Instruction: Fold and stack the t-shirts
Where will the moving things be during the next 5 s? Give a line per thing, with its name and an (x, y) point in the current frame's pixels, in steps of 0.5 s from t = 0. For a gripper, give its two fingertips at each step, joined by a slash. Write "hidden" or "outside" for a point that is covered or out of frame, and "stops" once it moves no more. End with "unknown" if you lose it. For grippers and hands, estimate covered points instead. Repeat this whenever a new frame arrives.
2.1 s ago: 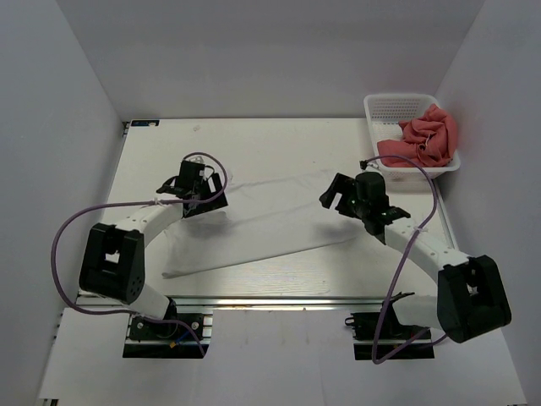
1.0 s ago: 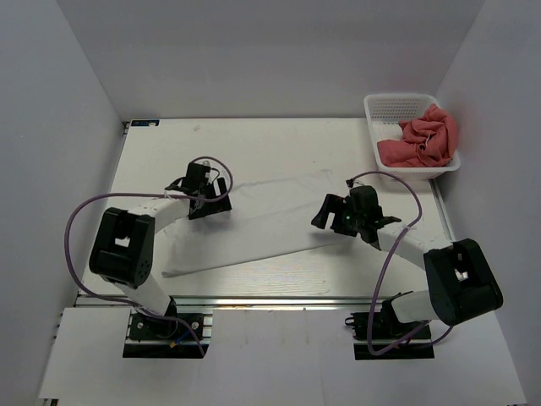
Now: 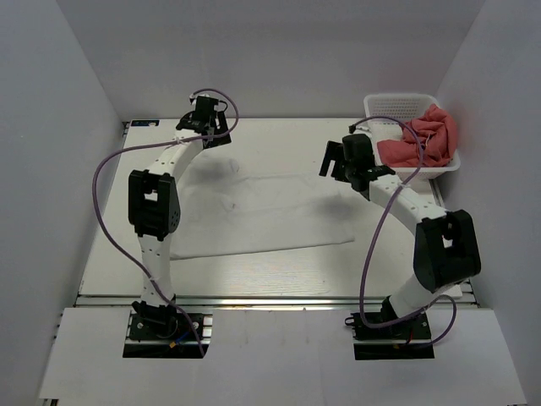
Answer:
white t-shirt: (254, 210) (254, 210) (254, 210) (254, 210) (254, 210) (257, 214) (261, 219) (261, 217) (262, 222) (261, 226) (260, 227)
robot's left gripper: (197, 147)/(221, 141) (188, 156)/(206, 151) (206, 151)/(206, 151) (206, 155)/(206, 155) (203, 152)/(203, 152) (196, 169)/(196, 169) (190, 194)/(190, 194) (188, 179)/(188, 179) (192, 216)/(192, 216) (193, 238)/(196, 237) (184, 225)/(207, 214)
robot's right gripper: (324, 168)/(348, 173) (325, 160)/(349, 165) (323, 159)/(345, 164) (330, 167)/(336, 169) (334, 169)/(334, 169) (341, 166)/(341, 166) (344, 170)/(344, 170) (344, 161)/(344, 161) (345, 177)/(345, 177) (345, 200)/(358, 203) (334, 188)/(358, 194)

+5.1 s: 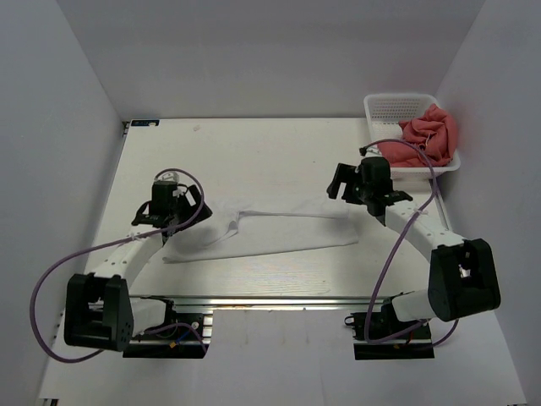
white t-shirt: (260, 227) (259, 220) (254, 213) (247, 211) (242, 204) (242, 200) (242, 200) (242, 200) (242, 201) (242, 197) (242, 182)
robot's left gripper: (188, 223)/(211, 212) (210, 216)/(230, 207) (226, 160)/(246, 152) (254, 142)/(269, 138) (259, 138)/(273, 134) (228, 118)/(250, 113) (196, 263)/(218, 253) (208, 270)/(216, 266) (215, 270)/(215, 270) (221, 254)/(221, 254) (219, 207)/(219, 207)
robot's right gripper: (328, 190)/(351, 194) (307, 205)/(328, 210) (301, 249)/(320, 246) (255, 286)/(264, 270) (237, 294)/(241, 272) (248, 280)/(254, 255) (256, 276)/(268, 257) (261, 272)/(269, 264) (270, 271)/(270, 271) (269, 253)/(269, 253) (268, 204)/(268, 204)

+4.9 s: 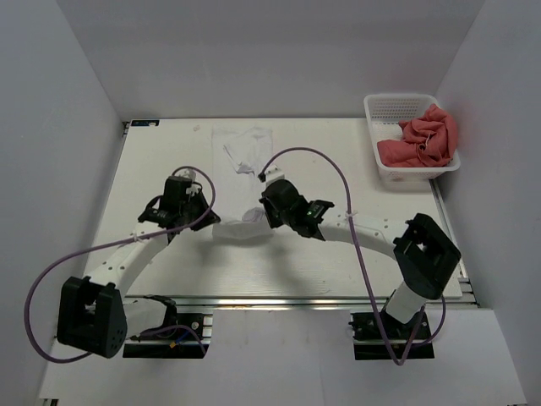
white t-shirt: (242, 184) (243, 176) (243, 172) (243, 172) (243, 172) (243, 171) (245, 169) (245, 168) (245, 168) (246, 169) (250, 182)
robot's left gripper: (219, 219)/(219, 219) (221, 180)/(221, 180) (219, 173)/(219, 173) (208, 173)/(225, 163) (198, 182)/(220, 171) (201, 217)/(223, 208) (198, 222)/(221, 213) (200, 216)/(223, 207) (213, 212)/(221, 210) (220, 208)/(220, 208) (220, 215)/(220, 215)
robot's right gripper: (269, 213)/(269, 213) (268, 179)/(268, 179) (270, 172)/(270, 172) (264, 167)/(275, 163) (257, 178)/(276, 170) (231, 184)/(246, 175) (234, 175)/(249, 169) (248, 163)/(265, 155) (268, 212)/(286, 209) (272, 210)/(274, 209) (282, 219)/(282, 219)

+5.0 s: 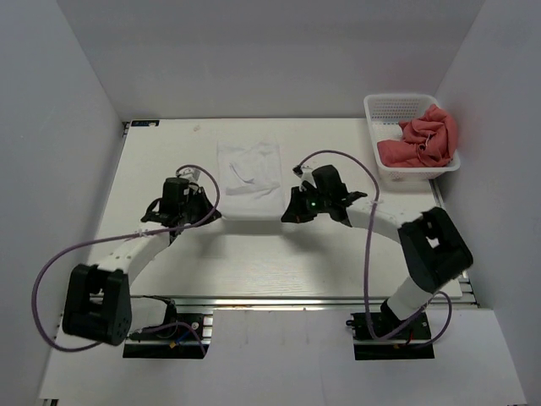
white t-shirt: (250, 181) (259, 213) (257, 212) (260, 206) (261, 201) (260, 198) stops
robot's left gripper: (220, 215)/(220, 215) (217, 222)/(217, 222) (219, 198)/(219, 198) (226, 176)/(226, 176) (233, 168)/(233, 168) (224, 172)/(240, 166) (222, 166)/(243, 159) (241, 179)/(259, 172) (240, 175)/(259, 170) (226, 157)/(248, 155) (226, 191)/(242, 191)
robot's right gripper: (282, 219)/(282, 219) (289, 222)/(289, 222) (293, 206)/(293, 206) (298, 189)/(298, 189) (300, 181)/(300, 181) (290, 180)/(308, 183) (275, 182)/(291, 181) (261, 211)/(274, 211) (268, 216)/(280, 219) (280, 201)/(295, 196) (296, 210)/(316, 206)

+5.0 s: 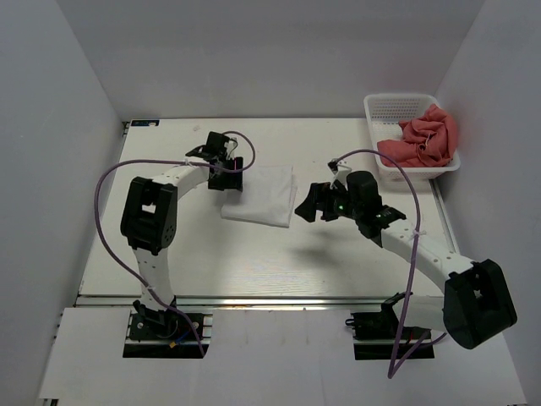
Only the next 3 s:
white t-shirt: (258, 195) (255, 195) (223, 175) (188, 157) (170, 147) (164, 146) (163, 145)
robot's left gripper: (225, 189)/(242, 189) (236, 194)/(236, 194) (207, 154)/(207, 154) (163, 140)/(163, 140) (141, 133)/(141, 133) (136, 139)/(138, 139) (127, 133)/(152, 132)
robot's right gripper: (296, 210)/(315, 206) (303, 211)/(324, 207) (306, 208)/(329, 204) (300, 194)/(322, 190) (293, 190)/(314, 186) (287, 186)/(307, 183) (291, 189)/(312, 185)

